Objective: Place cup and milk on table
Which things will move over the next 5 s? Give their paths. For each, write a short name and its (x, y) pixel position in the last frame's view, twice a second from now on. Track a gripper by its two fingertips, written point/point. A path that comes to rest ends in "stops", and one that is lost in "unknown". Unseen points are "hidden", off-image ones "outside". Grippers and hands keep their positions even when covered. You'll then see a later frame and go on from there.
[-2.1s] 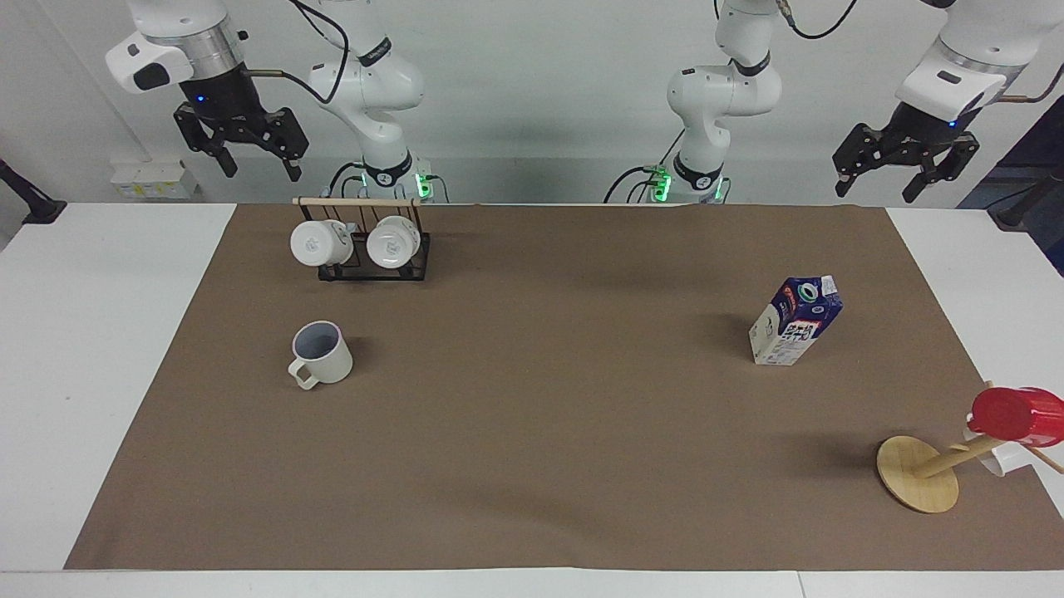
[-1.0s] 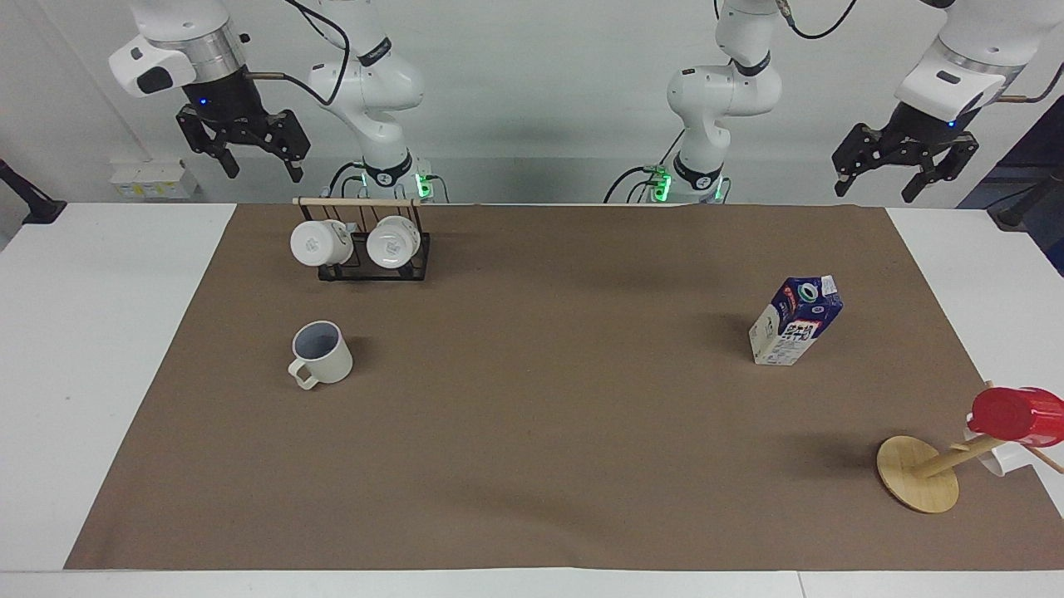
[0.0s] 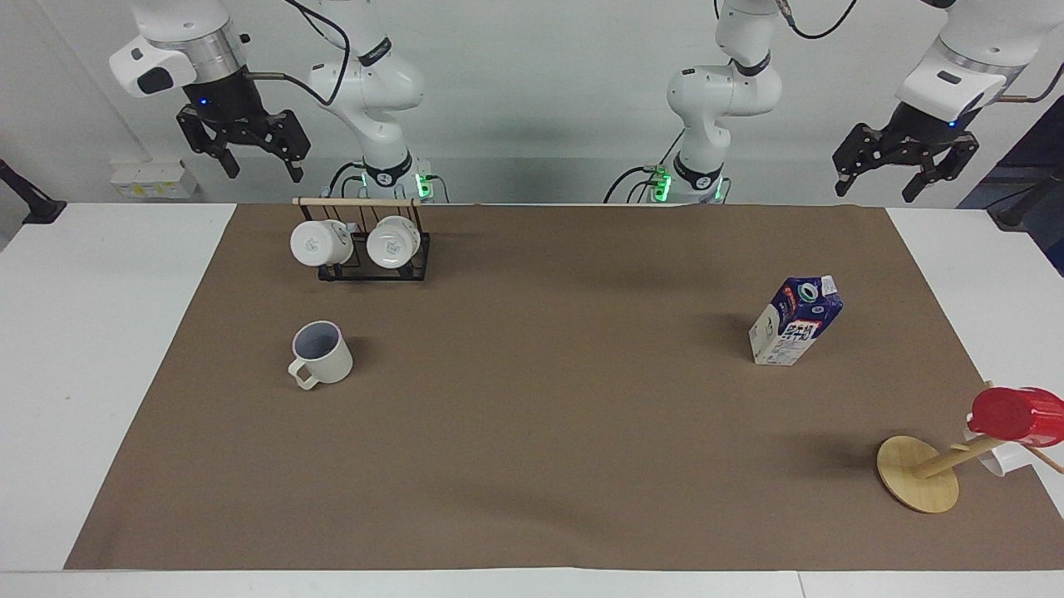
white mug with dark interior: (321, 354) (321, 354) (321, 354) (321, 354) (321, 354) (321, 354) (321, 354) (321, 354) (324, 358) (323, 363) (360, 358)
robot's right gripper: (236, 174)/(296, 179) (236, 174)/(296, 179) (236, 174)/(296, 178) (256, 228)/(314, 231) (284, 303)/(338, 301) (309, 334)/(359, 330) (318, 354)/(367, 349) (325, 358)/(366, 355) (342, 359)/(346, 359) (344, 364)/(346, 364) (371, 361)/(373, 362)

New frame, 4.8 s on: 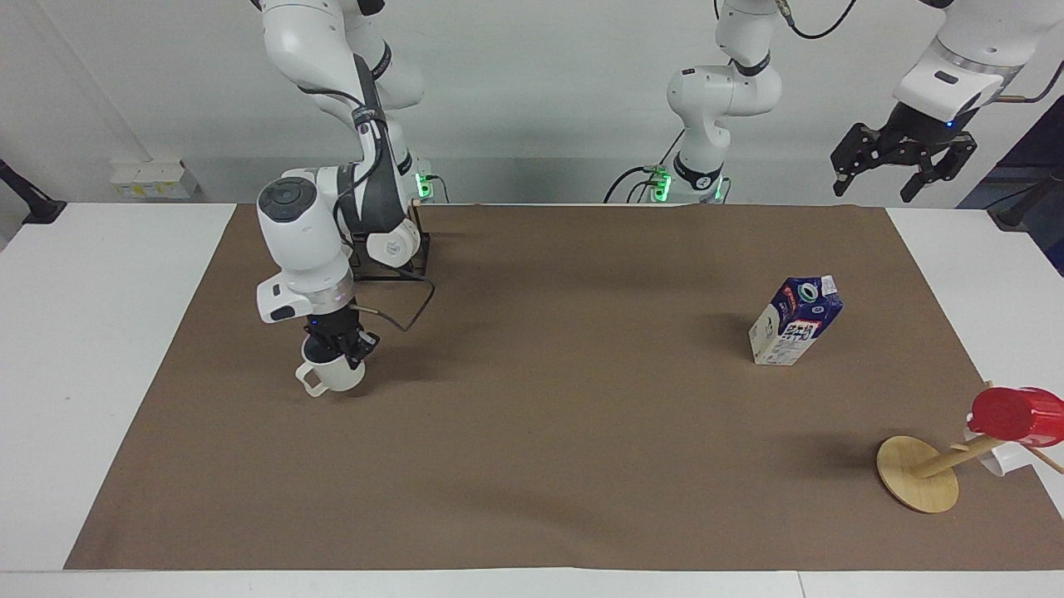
white mug with dark interior: (332, 364) (414, 347) (472, 334) (504, 337) (509, 342) stops
blue and white milk carton: (795, 321) (795, 321) (795, 321) (795, 321) (795, 321) (795, 321) (796, 322) (790, 325) (702, 321) (628, 323) (572, 324)
robot's left gripper: (842, 192)/(905, 197) (840, 207)/(903, 212) (809, 266)/(866, 271) (802, 288)/(856, 292) (795, 298)/(848, 302) (788, 302)/(839, 306) (796, 307)/(824, 309) (795, 303)/(822, 305) (701, 296)/(728, 299) (609, 294)/(634, 296) (564, 305)/(588, 307)
robot's right gripper: (352, 365)/(354, 366) (432, 349)/(434, 350) (495, 330)/(497, 330) (527, 345)/(529, 346) (529, 348)/(531, 348) (531, 350)/(532, 351) (517, 345)/(546, 355) (464, 297)/(514, 309) (367, 287)/(421, 296) (274, 249)/(330, 256) (231, 215)/(289, 223)

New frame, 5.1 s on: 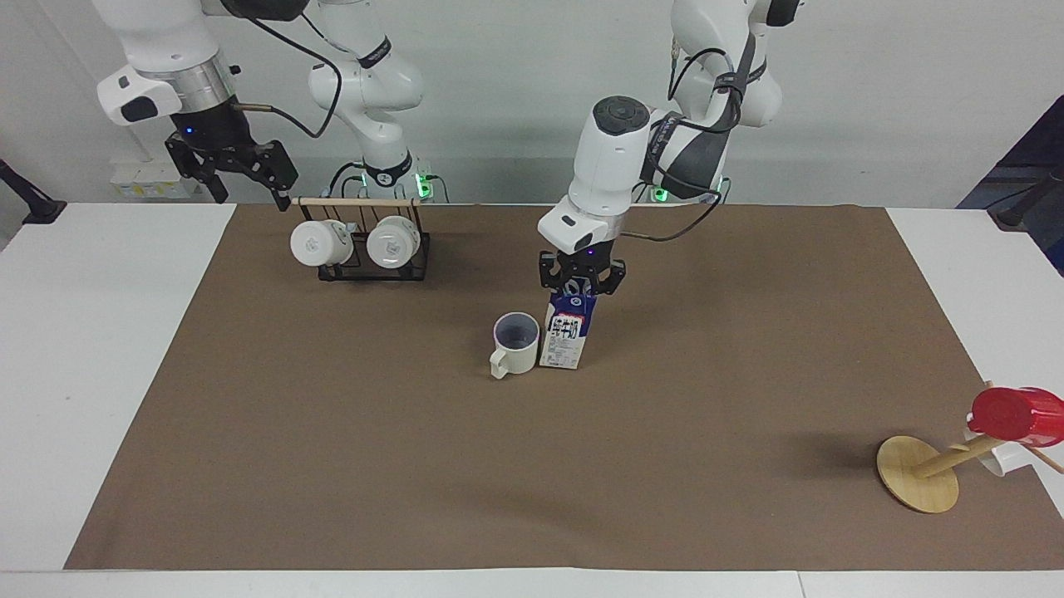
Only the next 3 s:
robot's left gripper: (560, 304)/(584, 306) (556, 303)/(585, 306) (554, 297)/(605, 302) (650, 255)/(705, 259) (773, 225)/(834, 230) (797, 207)/(859, 211) (809, 212)/(871, 215)
robot's right gripper: (224, 201)/(283, 208) (216, 162)/(276, 170) (216, 155)/(276, 162) (216, 155)/(276, 162) (218, 157)/(278, 163) (222, 160)/(282, 166) (225, 162)/(284, 168)

